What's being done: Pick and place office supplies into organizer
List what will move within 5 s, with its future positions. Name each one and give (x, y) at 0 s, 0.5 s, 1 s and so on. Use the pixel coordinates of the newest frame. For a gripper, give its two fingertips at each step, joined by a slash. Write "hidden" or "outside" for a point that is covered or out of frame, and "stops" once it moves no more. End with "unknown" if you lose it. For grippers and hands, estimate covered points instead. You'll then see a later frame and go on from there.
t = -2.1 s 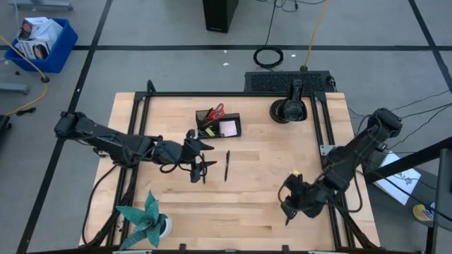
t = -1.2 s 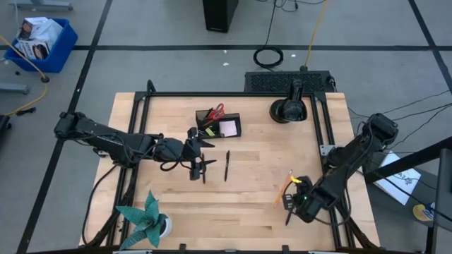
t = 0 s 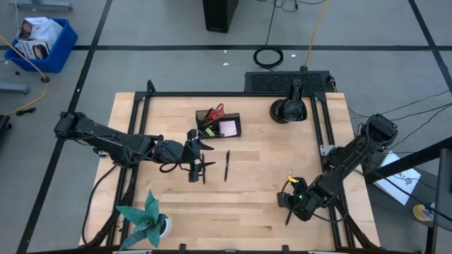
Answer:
black pen: (292, 210) (293, 210) (295, 211) (297, 212) (299, 211) (301, 211) (301, 211) (297, 206) (286, 196) (275, 187) (264, 179)
robot's right gripper: (284, 206)/(291, 206) (285, 210)/(292, 210) (288, 207)/(294, 207) (293, 204)/(301, 204) (296, 207)/(303, 207) (300, 206)/(302, 205) (299, 203)/(300, 203) (296, 199)/(297, 199) (288, 191)/(289, 191) (277, 182)/(278, 181) (262, 174)/(262, 173)

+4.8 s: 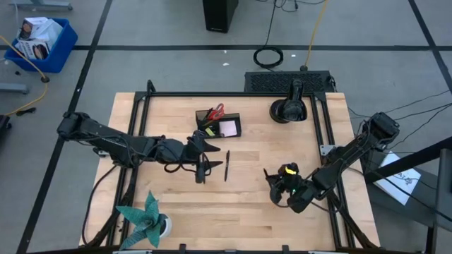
black pen: (269, 181) (257, 176) (246, 171) (246, 171) (246, 171) (246, 171) (245, 171) (245, 172) (245, 173) (240, 166) (223, 147)
robot's left gripper: (221, 149)/(223, 161) (225, 154)/(225, 166) (234, 158)/(235, 170) (239, 156)/(239, 168) (241, 158)/(242, 169) (244, 159)/(244, 171) (247, 159)/(248, 170) (247, 165)/(247, 167) (247, 163)/(247, 166) (243, 164)/(243, 167) (228, 138)/(230, 141)
robot's right gripper: (267, 178)/(267, 177) (254, 174)/(255, 172) (245, 170)/(246, 169) (245, 170)/(246, 169) (245, 170)/(245, 168) (244, 167)/(245, 166) (244, 169)/(244, 168) (244, 169)/(244, 168) (244, 174)/(245, 170) (249, 171)/(250, 167) (252, 173)/(253, 169)

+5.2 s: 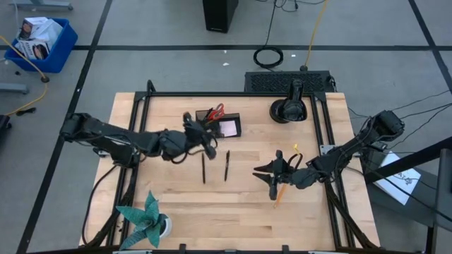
black pen: (213, 138) (205, 102) (205, 105) (205, 108) (205, 112) stops
robot's left gripper: (220, 124)/(222, 126) (204, 90)/(207, 92) (202, 89)/(205, 91) (206, 91)/(208, 93) (205, 98)/(207, 100) (201, 103)/(205, 105) (205, 104)/(214, 112) (217, 131)/(222, 140) (219, 154)/(222, 165) (217, 158)/(220, 170) (217, 158)/(219, 171)
robot's right gripper: (253, 173)/(254, 169) (253, 173)/(254, 169) (253, 173)/(254, 169) (253, 172)/(254, 169) (253, 172)/(253, 169) (253, 172)/(253, 168) (253, 171)/(253, 168) (253, 172)/(254, 169) (256, 172)/(257, 170) (263, 175)/(264, 171) (263, 187)/(266, 184)

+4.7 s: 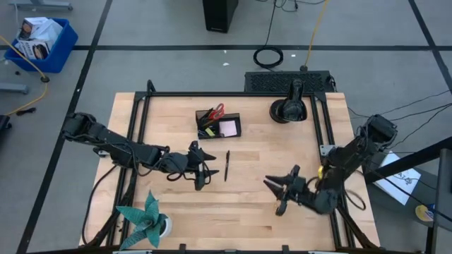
robot's left gripper: (217, 158)/(219, 171) (217, 160)/(219, 172) (217, 159)/(219, 172) (218, 154)/(220, 166) (217, 156)/(220, 168) (216, 164)/(218, 176) (216, 167)/(216, 180) (219, 167)/(218, 180) stops
robot's right gripper: (265, 179)/(266, 176) (261, 185)/(263, 183) (272, 178)/(272, 178) (284, 187)/(284, 187) (285, 212)/(285, 212) (277, 250)/(276, 249) (260, 201)/(260, 201) (241, 207)/(241, 207) (242, 216)/(242, 216) stops

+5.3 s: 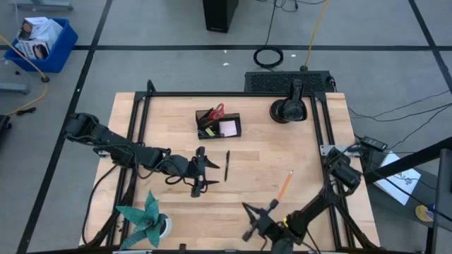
robot's left gripper: (221, 168)/(219, 182) (220, 168)/(219, 182) (221, 168)/(219, 182) (221, 168)/(220, 181) (211, 146)/(217, 157) (190, 131)/(200, 139) (203, 139)/(211, 150) stops
robot's right gripper: (244, 205)/(244, 205) (248, 188)/(248, 188) (264, 183)/(264, 183) (266, 223)/(266, 223) (266, 193)/(266, 193) (265, 192)/(265, 192) (254, 213)/(254, 213) (264, 169)/(264, 169) (267, 178)/(267, 178) (265, 205)/(265, 205) (267, 233)/(267, 233)

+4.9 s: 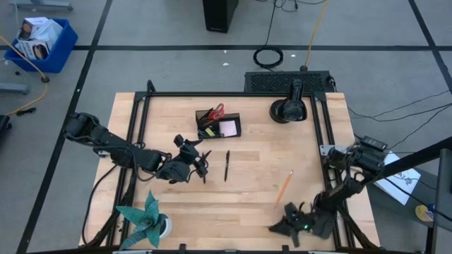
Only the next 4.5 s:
robot's left gripper: (204, 140)/(212, 150) (206, 141)/(213, 152) (206, 142)/(213, 152) (207, 140)/(215, 151) (208, 139)/(216, 150) (217, 148)/(221, 160) (217, 144)/(221, 157) (219, 137)/(224, 149) (217, 139)/(223, 150) (217, 141)/(223, 151)
robot's right gripper: (268, 227)/(268, 227) (270, 238)/(270, 238) (267, 229)/(267, 228) (270, 186)/(270, 186) (264, 183)/(264, 183) (268, 196)/(268, 196) (274, 184)/(274, 184) (285, 186)/(283, 182) (290, 192)/(288, 187) (288, 189)/(286, 185)

